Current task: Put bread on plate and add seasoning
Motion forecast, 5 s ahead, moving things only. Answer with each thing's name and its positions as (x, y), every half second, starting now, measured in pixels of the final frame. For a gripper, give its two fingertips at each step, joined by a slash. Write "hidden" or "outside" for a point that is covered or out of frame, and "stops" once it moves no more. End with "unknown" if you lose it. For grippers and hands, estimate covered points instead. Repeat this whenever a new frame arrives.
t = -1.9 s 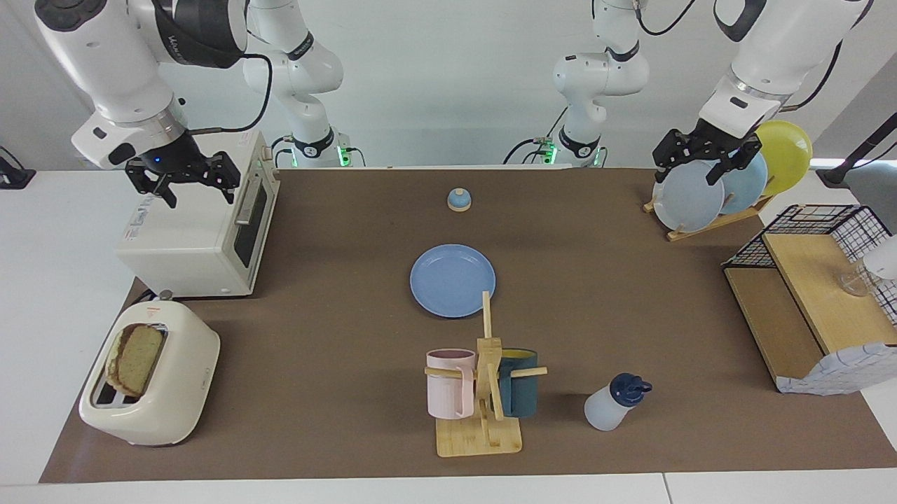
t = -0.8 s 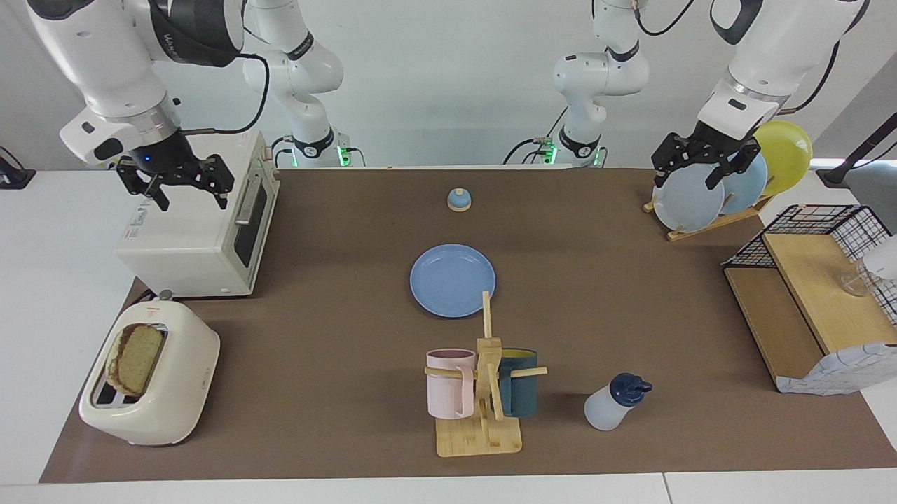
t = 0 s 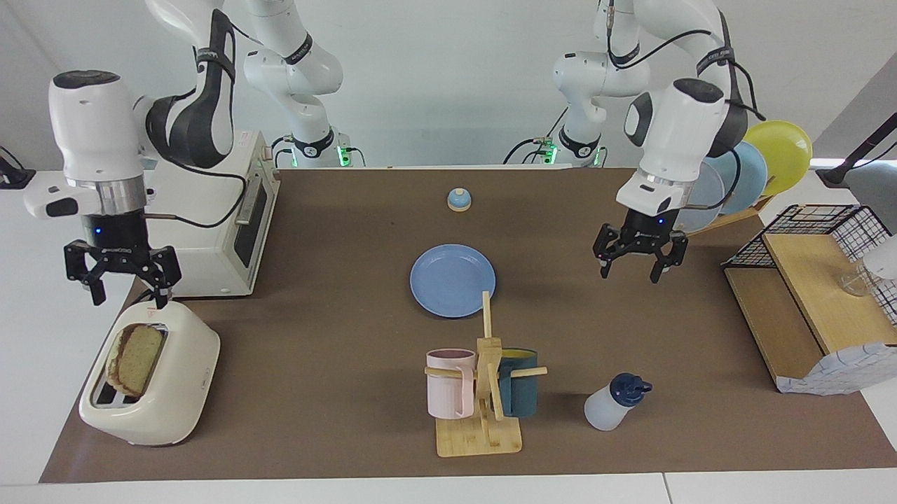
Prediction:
slice of bread: (136, 361) (136, 361) (136, 361) (142, 340) (197, 271) (325, 238) (436, 254) (467, 270) (471, 268) (460, 271) (450, 274)
squeeze bottle with blue cap: (614, 402) (614, 402) (614, 402) (614, 402) (614, 402) (614, 402) (615, 403) (615, 403) (616, 404) (632, 389) (629, 328)
robot's left gripper: (608, 275)/(654, 279) (581, 338)/(624, 341) (576, 370)/(620, 371) (582, 386)/(626, 386) (586, 393)/(630, 393) (591, 400)/(635, 399) (597, 407)/(641, 406) (595, 407)/(639, 406) (604, 411)/(629, 411) (620, 406)/(641, 406) (619, 331)/(641, 336)
robot's right gripper: (102, 304)/(160, 307) (107, 326)/(162, 329) (119, 342)/(144, 342) (108, 326)/(113, 325) (178, 247)/(183, 246) (317, 213)/(320, 212) (429, 237)/(432, 236) (463, 255)/(466, 254) (460, 255)/(463, 254) (452, 257)/(455, 256) (440, 260)/(443, 260)

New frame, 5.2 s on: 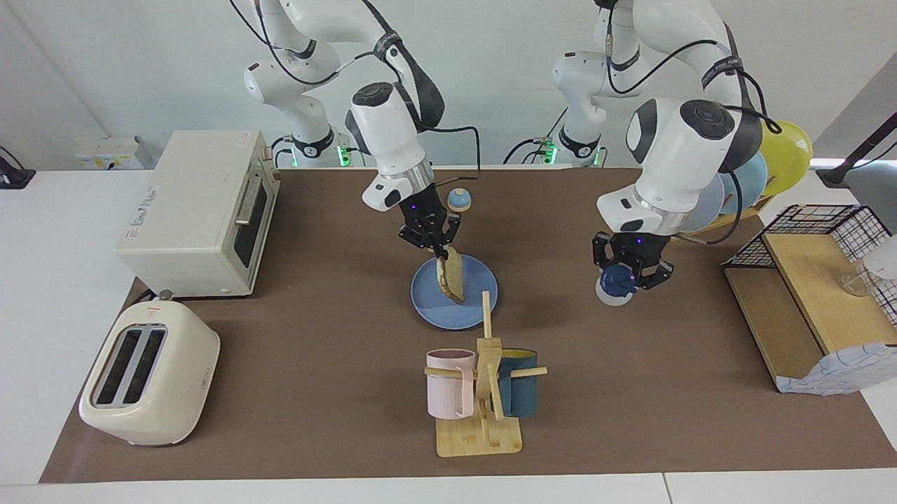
slice of bread: (450, 274) (444, 280) (434, 286) stops
squeeze bottle with blue cap: (615, 284) (599, 218) (593, 201) (588, 195) (573, 193) stops
robot's left gripper: (607, 285)/(626, 295) (595, 212)/(608, 226) (587, 201)/(598, 215) (585, 195)/(595, 208) (567, 191)/(576, 204) stops
robot's right gripper: (443, 259)/(445, 259) (428, 269)/(430, 268) (402, 274)/(418, 272) (402, 238)/(442, 234) (441, 191)/(482, 180) (501, 143)/(526, 135) (522, 160)/(538, 155) (532, 163)/(548, 157) stops

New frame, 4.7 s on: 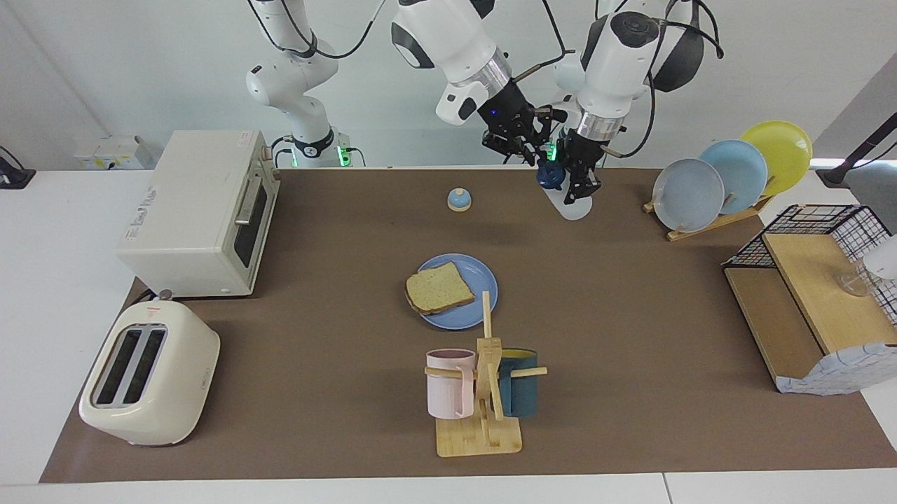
squeeze bottle with blue cap: (566, 192) (566, 192) (567, 192) (567, 192) (563, 191) (560, 189) (564, 192) (567, 198) (546, 213) (529, 225) (519, 233)
robot's left gripper: (561, 190)/(569, 203) (561, 190)/(570, 203) (562, 191)/(571, 204) (562, 190)/(572, 202) (564, 189)/(573, 202) (555, 187)/(563, 200) (558, 189)/(566, 201) (570, 193)/(579, 205) (543, 212)/(551, 223) (517, 232)/(524, 243) (521, 231)/(527, 242)
robot's right gripper: (535, 163)/(546, 159) (540, 162)/(546, 160) (542, 166)/(548, 164) (546, 164)/(547, 164) (545, 165)/(547, 165) (534, 167)/(540, 165) (495, 178)/(530, 169) (337, 225)/(382, 221) (224, 191)/(274, 191) (213, 192)/(263, 193) (204, 195)/(255, 194)

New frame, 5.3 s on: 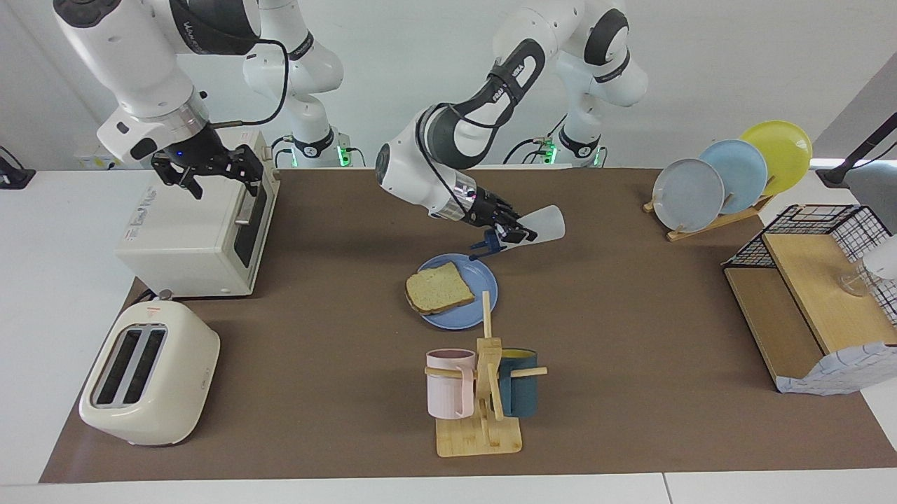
squeeze bottle with blue cap: (526, 230) (510, 236) (485, 247) (502, 266) (510, 271) (503, 268) (511, 272) (490, 252) (541, 241) (592, 253) (621, 299)
robot's left gripper: (528, 227)/(534, 238) (515, 235)/(517, 245) (492, 246)/(489, 255) (517, 269)/(515, 278) (498, 259)/(494, 268) (506, 263)/(502, 273) (520, 273)/(517, 282) (494, 251)/(491, 260) (541, 240)/(549, 248) (591, 249)/(610, 255) (610, 306)/(634, 308)

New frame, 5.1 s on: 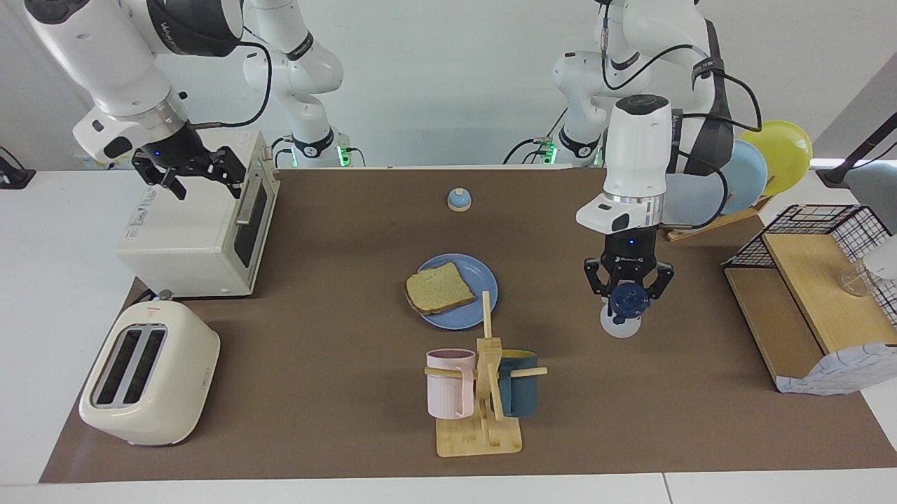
squeeze bottle with blue cap: (625, 309) (618, 340) (602, 363) (596, 374) (596, 380) (600, 382) (607, 382) stops
robot's left gripper: (614, 314)/(637, 316) (610, 345)/(632, 347) (594, 366)/(615, 370) (587, 377)/(607, 381) (587, 385)/(604, 388) (589, 386)/(610, 390) (581, 379)/(625, 387) (580, 379)/(625, 387) (584, 379)/(629, 387) (593, 373)/(637, 380) (562, 317)/(603, 324)

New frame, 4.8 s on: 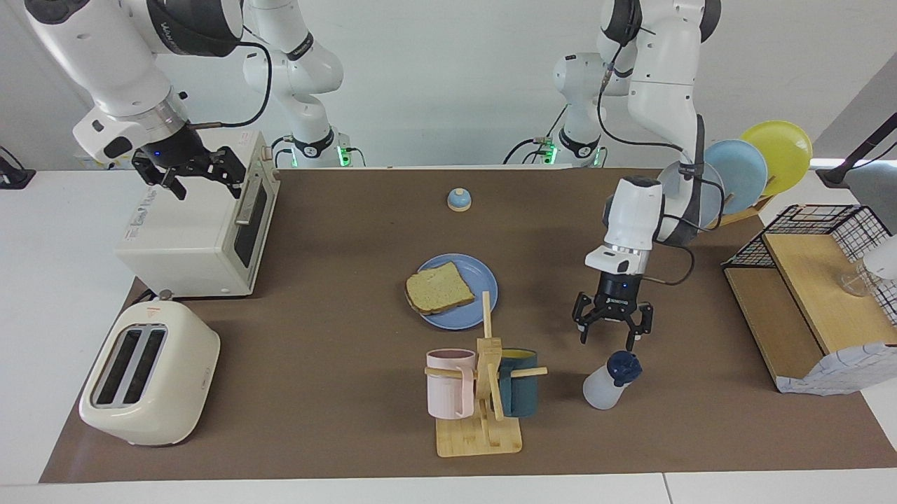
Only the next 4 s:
robot's left gripper: (585, 342)/(627, 348) (522, 284)/(563, 287) (551, 244)/(598, 239) (653, 216)/(705, 216) (668, 201)/(720, 206) (674, 199)/(723, 198) (666, 184)/(713, 182) (674, 182)/(720, 181) (675, 182)/(722, 180)

